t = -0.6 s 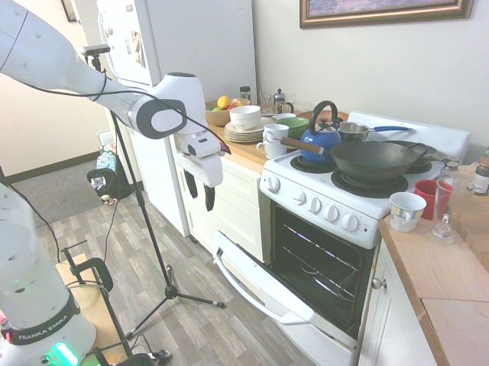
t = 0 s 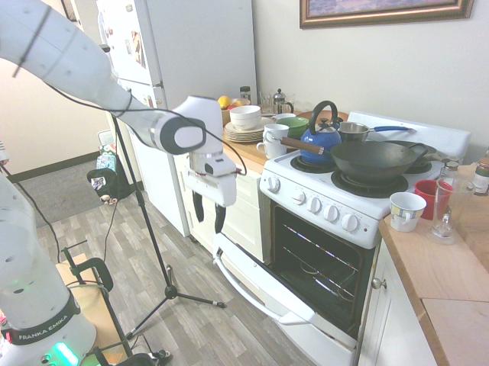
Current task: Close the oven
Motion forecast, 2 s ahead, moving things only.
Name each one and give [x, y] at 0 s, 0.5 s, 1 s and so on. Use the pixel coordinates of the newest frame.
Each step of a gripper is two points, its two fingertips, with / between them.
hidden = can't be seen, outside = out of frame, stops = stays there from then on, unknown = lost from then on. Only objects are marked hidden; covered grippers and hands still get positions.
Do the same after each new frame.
gripper: [219, 236]/[203, 225] [220, 276]/[210, 261] [232, 284]/[221, 269] [236, 286]/[225, 271] [241, 268]/[229, 256]

